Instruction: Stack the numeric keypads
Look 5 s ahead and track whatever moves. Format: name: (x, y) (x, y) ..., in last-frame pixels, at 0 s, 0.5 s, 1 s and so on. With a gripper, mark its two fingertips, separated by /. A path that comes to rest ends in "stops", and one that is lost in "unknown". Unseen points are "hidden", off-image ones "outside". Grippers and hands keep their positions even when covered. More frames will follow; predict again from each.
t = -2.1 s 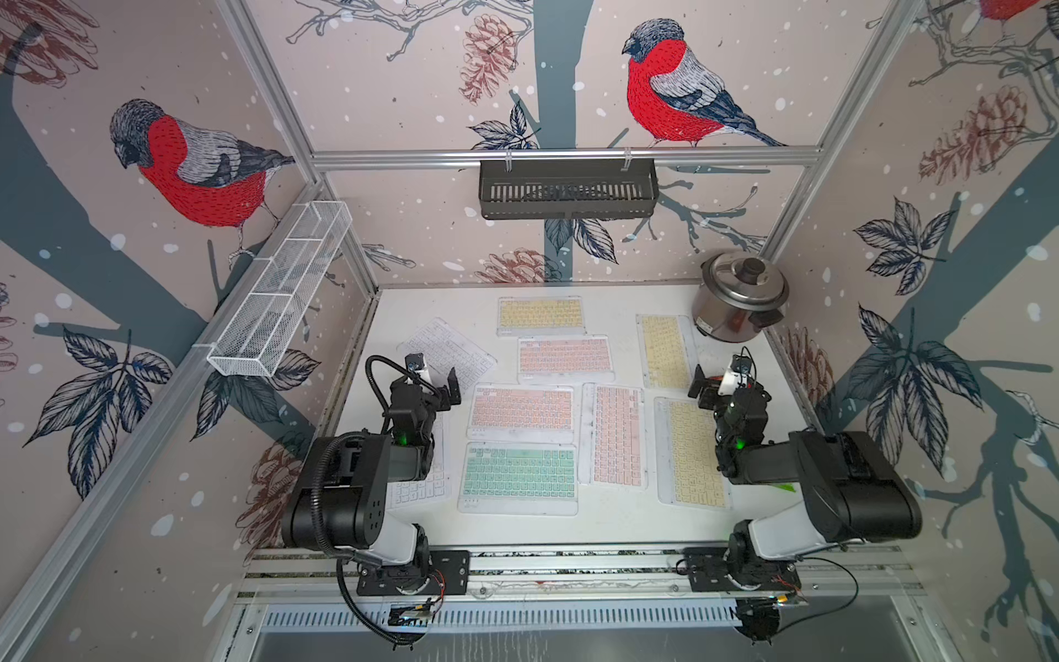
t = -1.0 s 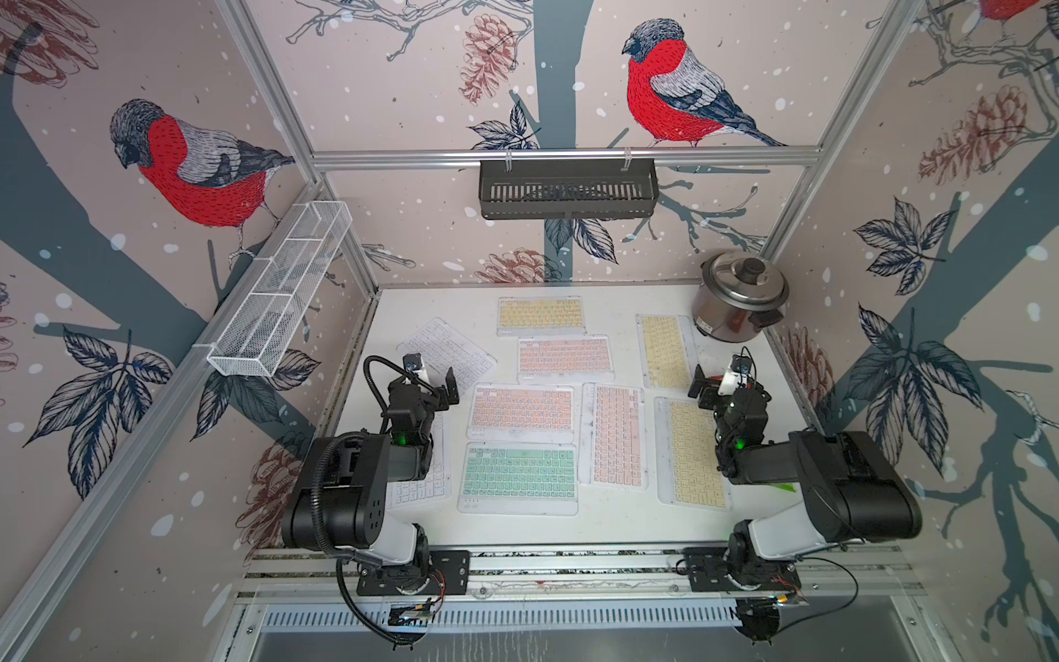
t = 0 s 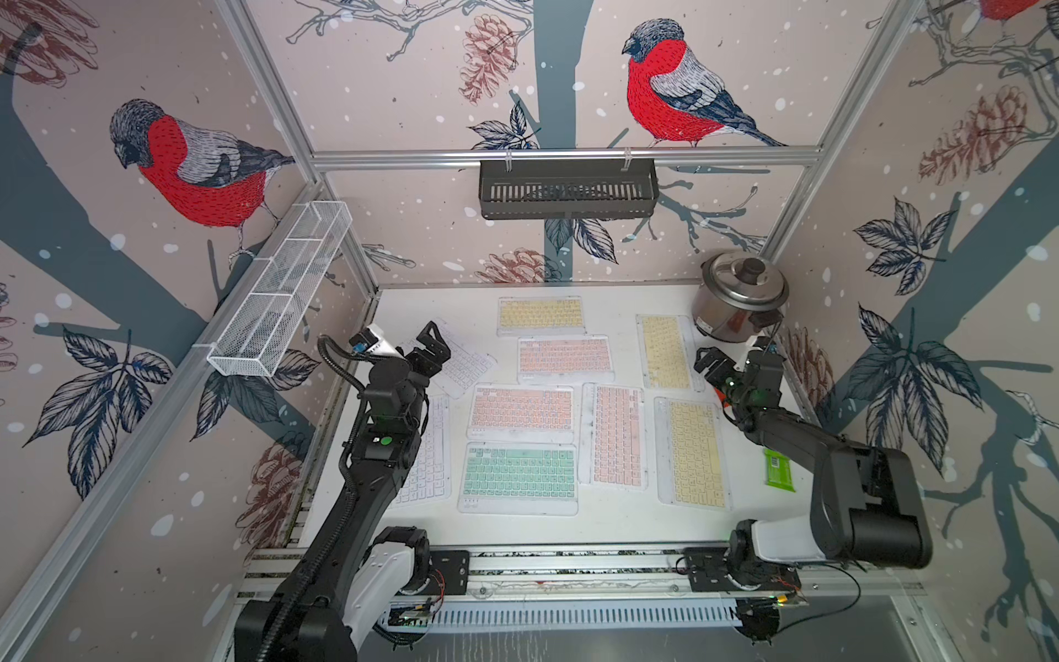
robot's left gripper: (399, 347)/(431, 324) (493, 375)/(524, 363) (505, 375)/(538, 364) (517, 400)/(551, 392) (468, 415)/(502, 400) (453, 433)/(485, 412) (468, 412)/(497, 392) (470, 405)/(499, 386) (474, 392)/(505, 375) (468, 371)/(501, 354) (491, 386)/(519, 367)
robot's right gripper: (701, 350)/(729, 372) (686, 358)/(726, 377) (621, 365)/(659, 370) (613, 395)/(651, 393) (561, 393)/(596, 387) (540, 412)/(574, 404) (536, 415)/(570, 406) (537, 416)/(571, 409) (536, 425)/(569, 419) (541, 404)/(572, 400) (599, 360)/(631, 366)

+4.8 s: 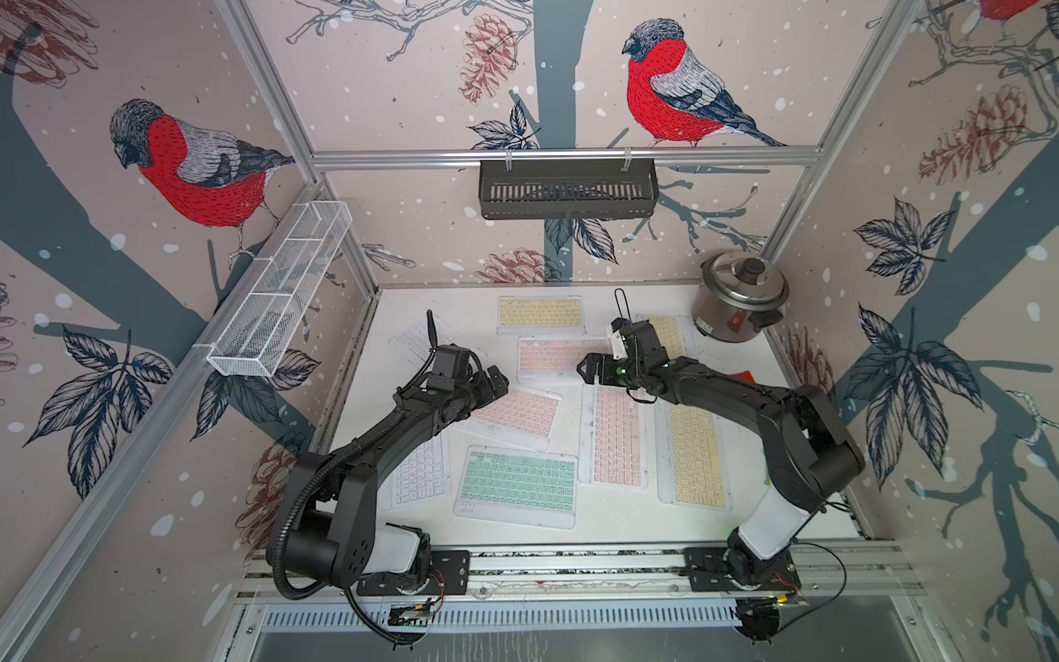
pink keyboard: (564, 359) (564, 359) (556, 364) (557, 363) (560, 364) (555, 364) (543, 366) (544, 366) (539, 367) (545, 366) (548, 365)
pink keyboard: (510, 412) (505, 412) (505, 412) (505, 412) (505, 412) (505, 412) (505, 414) (505, 414) (501, 422) (494, 423) (490, 424)
green keyboard: (516, 487) (516, 487) (516, 487) (516, 487) (516, 487) (516, 487) (516, 487) (516, 487) (511, 503) (507, 513) (505, 520)
robot's left gripper: (476, 398)/(506, 380) (505, 360)/(531, 342) (509, 355)/(535, 338) (521, 347)/(549, 331) (511, 379)/(540, 362) (513, 363)/(540, 346) (491, 370)/(518, 351) (500, 376)/(526, 356) (498, 366)/(524, 347) (513, 358)/(540, 342) (520, 356)/(549, 342)
robot's right gripper: (580, 367)/(612, 371) (592, 364)/(623, 370) (572, 376)/(602, 380) (574, 374)/(603, 379) (593, 365)/(625, 370) (567, 384)/(599, 384) (575, 348)/(606, 352) (560, 341)/(590, 340) (552, 367)/(581, 363) (556, 384)/(586, 382) (559, 384)/(588, 384)

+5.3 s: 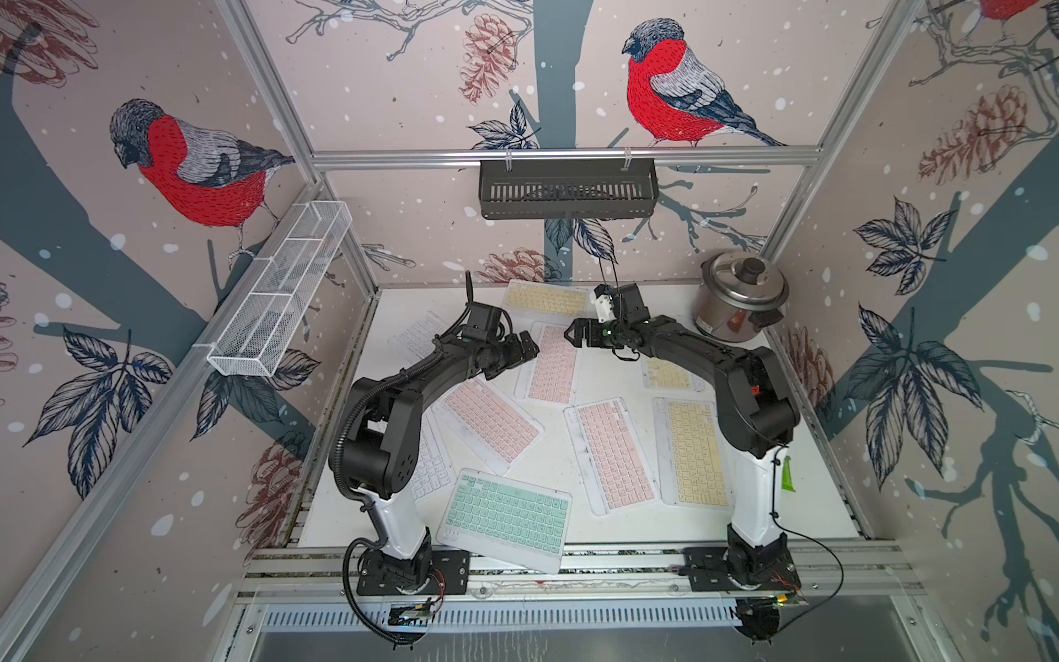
pink keyboard: (490, 424) (490, 424) (486, 424) (478, 425) (468, 422) stops
robot's left gripper: (508, 364)/(537, 349) (517, 386)/(544, 368) (511, 390)/(538, 371) (497, 383)/(524, 364) (478, 375)/(507, 357) (500, 356)/(530, 342) (511, 347)/(541, 334) (504, 364)/(534, 350) (507, 351)/(537, 336) (468, 308)/(492, 290) (489, 297)/(507, 280)
robot's right gripper: (566, 334)/(596, 335) (559, 326)/(587, 324) (550, 337)/(577, 333) (557, 356)/(584, 354) (563, 348)/(591, 350) (568, 363)/(595, 366) (588, 359)/(615, 366) (581, 362)/(610, 368) (590, 344)/(620, 351) (569, 317)/(597, 322) (552, 306)/(577, 313)

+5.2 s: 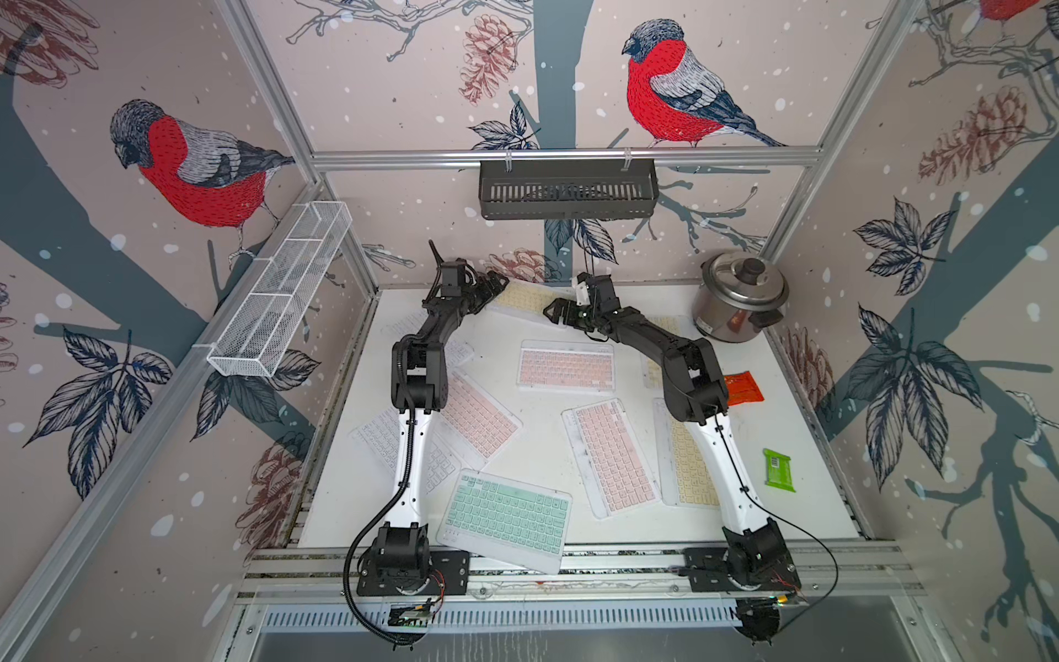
yellow keyboard: (533, 305) (523, 323) (529, 321) (540, 325) (551, 329) (552, 330) (548, 330) (550, 328) stops
robot's left gripper: (491, 298)/(509, 281) (472, 308)/(494, 291) (481, 338)/(502, 317) (490, 316)/(511, 296) (501, 314)/(522, 296) (504, 337)/(526, 317) (504, 328)/(526, 309) (510, 319)/(533, 302) (503, 351)/(529, 334) (519, 361)/(544, 344) (519, 359)/(544, 342)
robot's right gripper: (543, 312)/(568, 318) (546, 312)/(572, 318) (553, 306)/(579, 309) (529, 333)/(554, 336) (557, 318)/(581, 325) (582, 301)/(608, 308) (566, 319)/(591, 325) (574, 322)/(598, 333) (595, 346)/(622, 355) (590, 356)/(616, 365) (599, 343)/(623, 354)

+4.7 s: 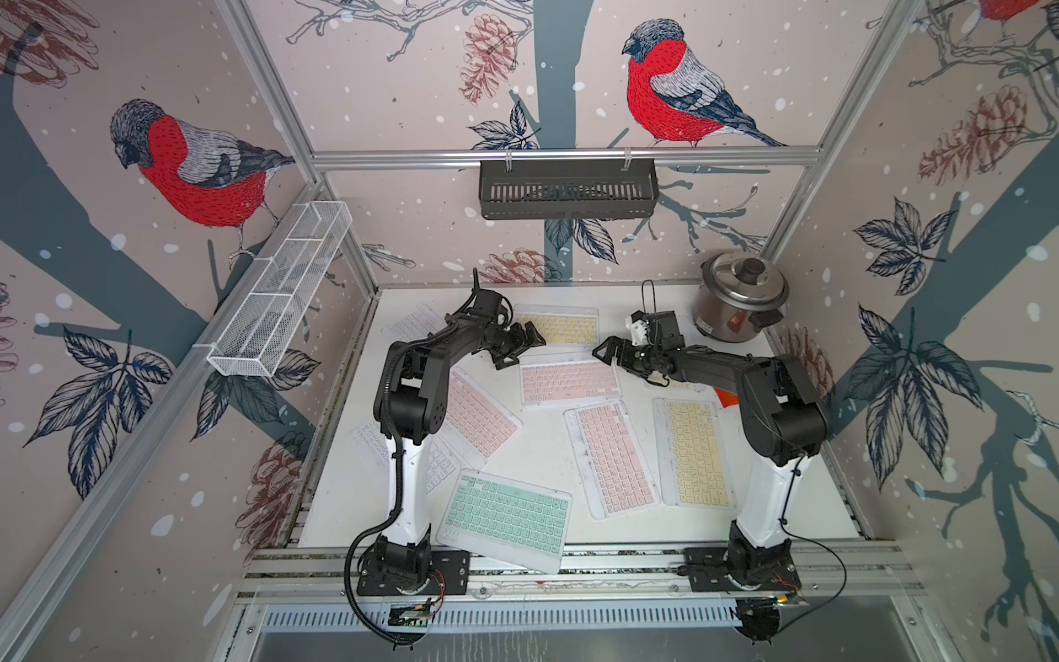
robot's right gripper: (595, 352)/(620, 362) (595, 344)/(619, 355) (593, 342)/(614, 355) (593, 340)/(613, 353) (591, 336)/(611, 347) (587, 328)/(606, 339) (586, 315)/(602, 329) (589, 301)/(596, 319) (595, 300)/(598, 322) (590, 309)/(586, 335) (583, 319)/(583, 349)

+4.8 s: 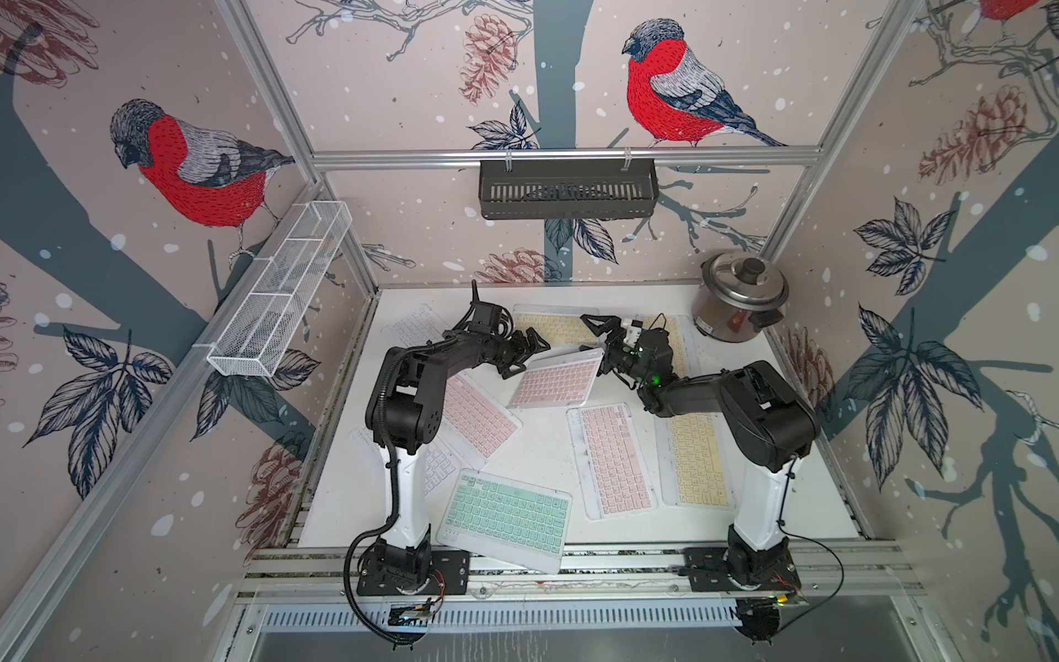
pink keyboard: (556, 379) (551, 379) (543, 377) (540, 381) (544, 387) (551, 379) (557, 364) (560, 349) (559, 334) (558, 319) (556, 309)
robot's left gripper: (526, 366)/(549, 346) (526, 366)/(548, 346) (527, 366)/(548, 344) (528, 362)/(549, 341) (527, 360)/(548, 338) (514, 344)/(534, 322) (514, 387)/(528, 358) (539, 369)/(539, 354) (535, 340)/(535, 338) (531, 316)/(531, 314) (530, 302)/(530, 300)
robot's right gripper: (584, 316)/(582, 345) (572, 331)/(577, 362) (560, 329)/(563, 362) (558, 337)/(559, 360) (562, 349)/(564, 366) (569, 344)/(571, 361) (577, 324)/(577, 341) (577, 319)/(576, 336) (582, 321)/(580, 338) (611, 304)/(612, 331) (592, 320)/(603, 345)

